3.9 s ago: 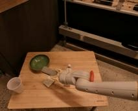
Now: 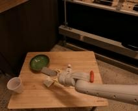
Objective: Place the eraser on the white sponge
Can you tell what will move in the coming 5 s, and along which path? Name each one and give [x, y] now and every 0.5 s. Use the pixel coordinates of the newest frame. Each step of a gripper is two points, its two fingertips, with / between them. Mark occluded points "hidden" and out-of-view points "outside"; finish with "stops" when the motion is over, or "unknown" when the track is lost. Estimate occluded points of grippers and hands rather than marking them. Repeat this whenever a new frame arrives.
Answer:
robot's right gripper: [52, 75]/[52, 76] [52, 76]/[52, 77] [52, 77]/[52, 78] [51, 76]/[50, 77] [49, 74]/[49, 75] [50, 73]/[50, 74] [50, 73]/[49, 74] [51, 73]/[51, 74] [52, 74]/[52, 75] [54, 75]/[53, 76] [55, 75]/[54, 76]

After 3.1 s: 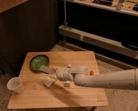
robot's right gripper: [50, 73]/[49, 74] [51, 74]/[51, 74] [53, 74]/[53, 75] [54, 75]/[53, 76] [55, 75]/[54, 76] [55, 75]/[55, 76] [55, 76]/[55, 77] [56, 78]/[55, 79] [55, 78]/[55, 79] [54, 79]/[54, 80] [54, 79]/[53, 80]

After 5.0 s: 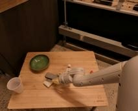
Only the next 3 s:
robot's right gripper: [54, 79]/[53, 80] [53, 79]/[52, 80] [52, 79]/[52, 80] [53, 76]/[50, 81] [53, 76]/[49, 83] [55, 73]/[48, 86] [55, 73]/[48, 86]

